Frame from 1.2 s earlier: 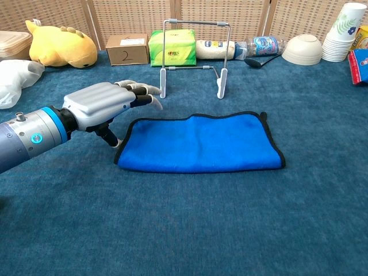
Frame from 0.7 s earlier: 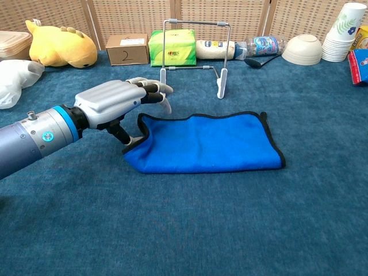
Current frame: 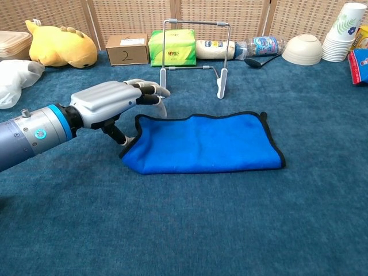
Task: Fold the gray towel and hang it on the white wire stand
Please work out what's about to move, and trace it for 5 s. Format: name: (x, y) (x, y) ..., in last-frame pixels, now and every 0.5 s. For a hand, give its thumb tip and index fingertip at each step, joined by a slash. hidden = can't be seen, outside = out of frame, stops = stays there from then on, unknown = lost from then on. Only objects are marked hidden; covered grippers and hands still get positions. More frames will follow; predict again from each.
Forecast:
blue towel with black trim: (203, 144) (202, 144) (203, 143) (198, 138) (192, 115) (189, 66) (197, 37) (208, 20) (203, 16) (199, 17) (197, 19)
silver five-fingered robot hand: (138, 140)/(166, 118) (135, 147)/(162, 125) (140, 140)/(154, 130) (136, 125)/(148, 115) (130, 114)/(143, 105) outside outside outside outside outside outside

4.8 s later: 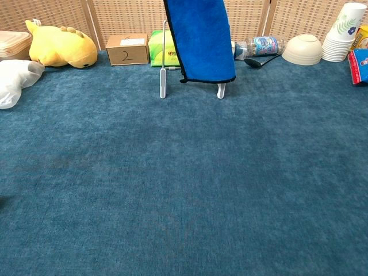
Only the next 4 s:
blue towel with black trim: (197, 15) (197, 25) (197, 39) (197, 56) stops
silver five-fingered robot hand: outside outside outside (186, 5)/(208, 0) (181, 15)/(203, 0) (144, 17)/(164, 0) (42, 51)/(38, 2) outside outside

